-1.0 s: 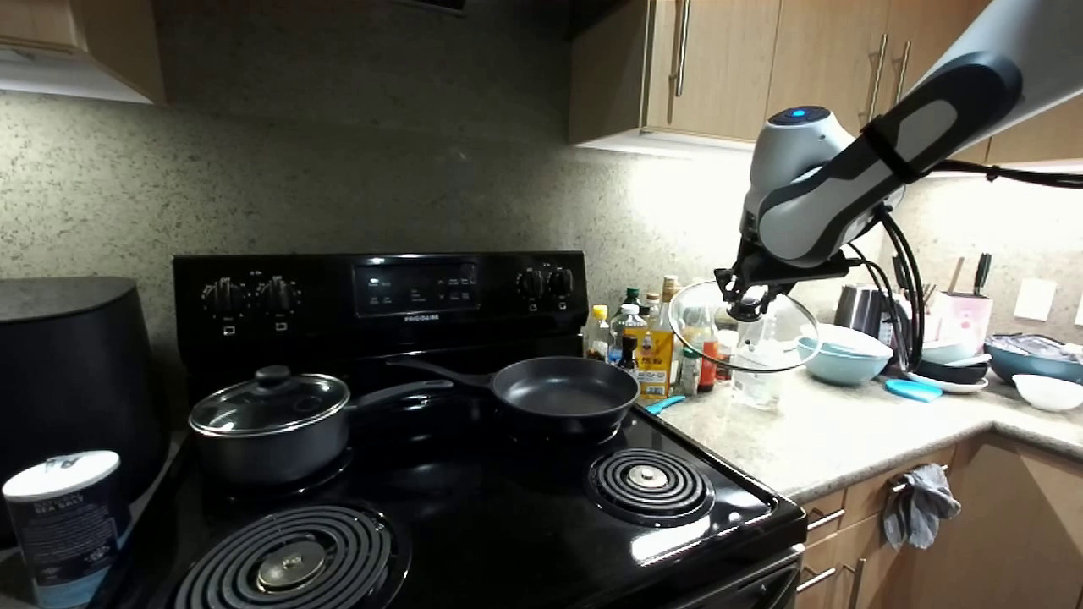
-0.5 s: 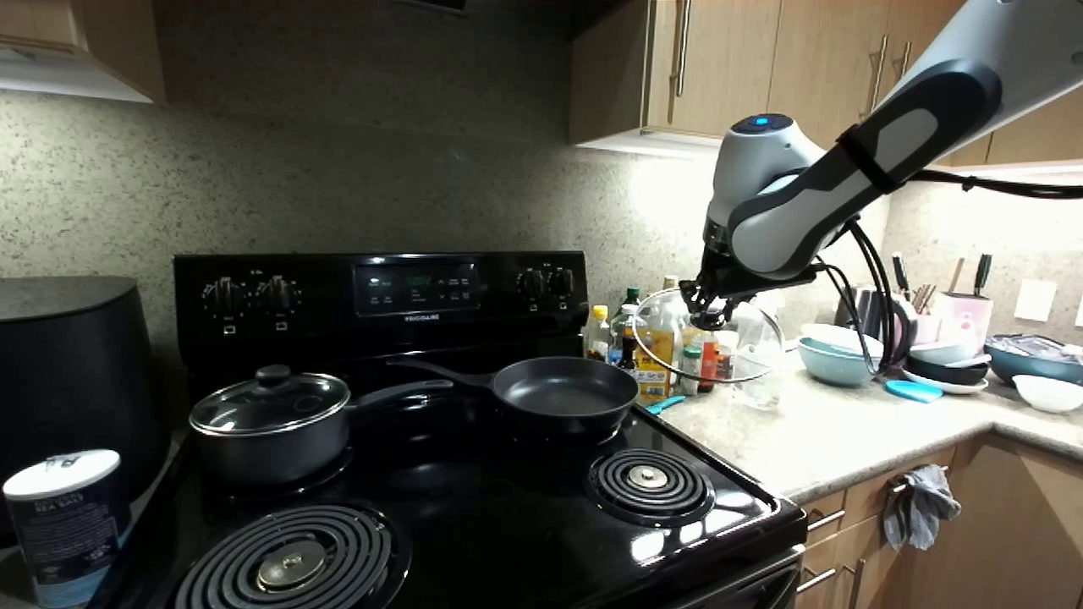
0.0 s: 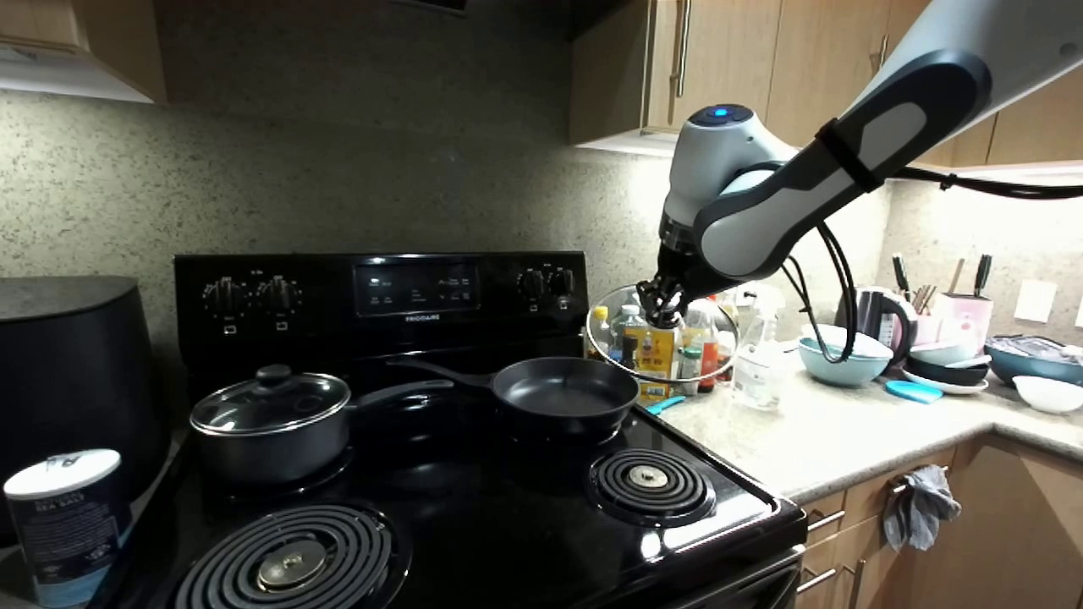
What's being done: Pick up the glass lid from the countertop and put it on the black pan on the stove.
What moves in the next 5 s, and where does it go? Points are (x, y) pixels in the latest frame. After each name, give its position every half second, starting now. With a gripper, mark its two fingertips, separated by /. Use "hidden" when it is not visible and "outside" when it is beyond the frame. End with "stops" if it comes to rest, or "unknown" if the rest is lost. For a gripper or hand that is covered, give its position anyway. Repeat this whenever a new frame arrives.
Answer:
glass lid with knob: (662, 335) (654, 343) (623, 359) (582, 365) (563, 371) (569, 378) (569, 360) (572, 355) (575, 354) (572, 376) (565, 355)
gripper: (679, 313)/(657, 321) (673, 321)/(651, 330) (639, 337)/(619, 348) (596, 342)/(579, 355) (574, 346)/(559, 359) (584, 358)/(568, 370) (586, 336)/(568, 347) (588, 331)/(570, 341) (589, 331)/(571, 341) (588, 355)/(570, 365) (581, 335)/(563, 343)

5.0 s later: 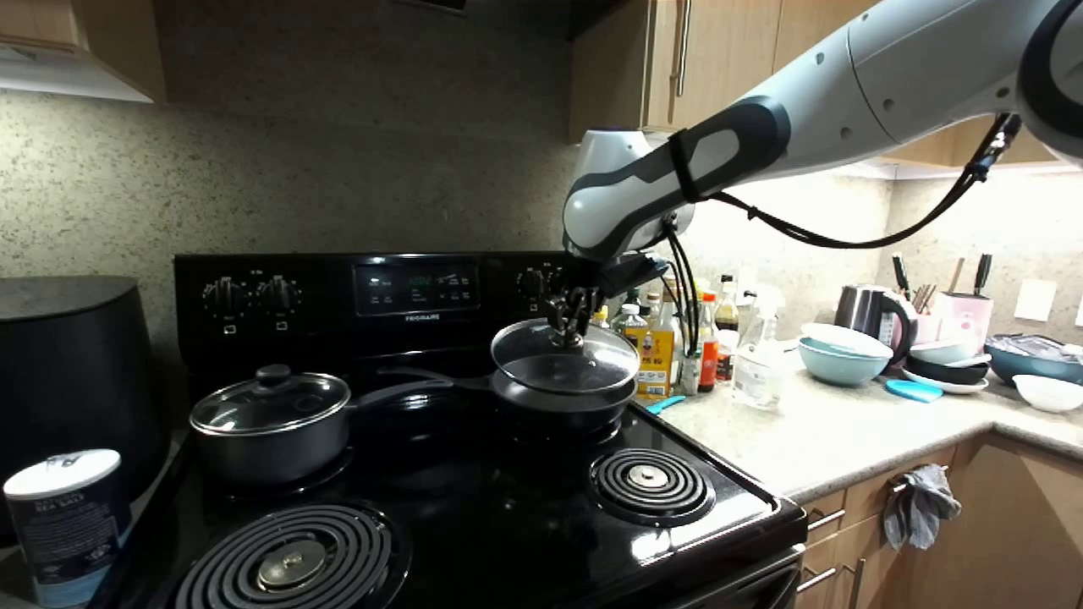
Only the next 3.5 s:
glass lid with knob: (565, 355) (563, 348) (560, 342) (564, 365) (565, 376) (564, 388) stops
gripper: (581, 335)/(563, 343) (574, 317)/(557, 325) (576, 321)/(559, 329) (580, 349)/(563, 358) (578, 353)/(561, 361) (580, 366)/(562, 374) (584, 361)/(561, 372) (586, 325)/(551, 340)

